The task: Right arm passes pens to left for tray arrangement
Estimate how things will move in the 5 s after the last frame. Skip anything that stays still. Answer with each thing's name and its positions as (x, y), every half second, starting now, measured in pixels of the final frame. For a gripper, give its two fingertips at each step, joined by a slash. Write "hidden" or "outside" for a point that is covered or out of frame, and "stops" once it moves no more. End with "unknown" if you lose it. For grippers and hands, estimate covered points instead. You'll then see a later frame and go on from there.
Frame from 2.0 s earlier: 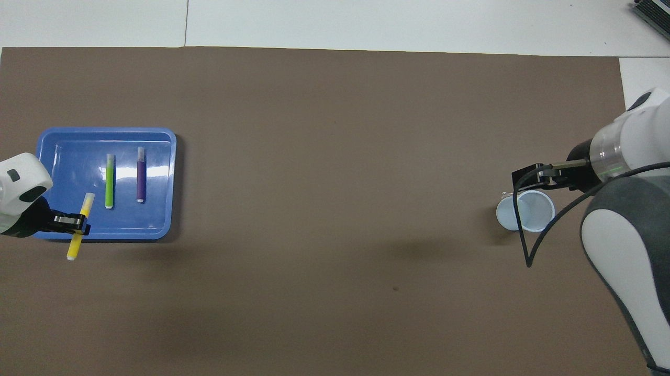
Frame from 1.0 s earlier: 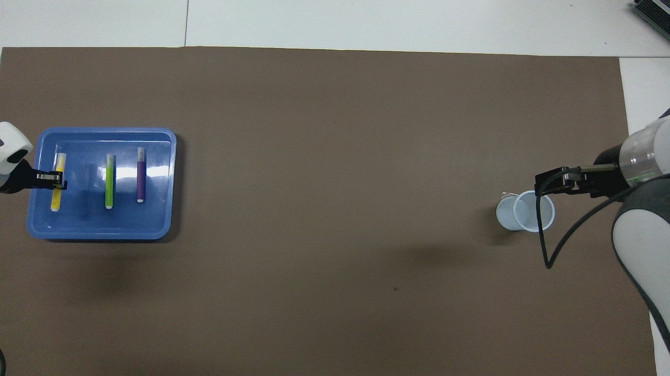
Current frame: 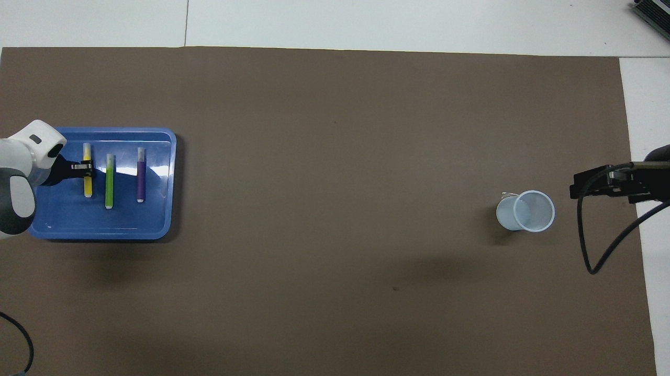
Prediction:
robot's left gripper: (90, 171)/(82, 172) (100, 168)/(64, 172) (87, 158)/(46, 162) (84, 157)/(37, 159) (100, 157)/(46, 161) (93, 171)/(35, 176) (91, 177)/(29, 181) (86, 185)/(25, 189) (71, 180)/(7, 185) (58, 178)/outside (57, 178)/outside

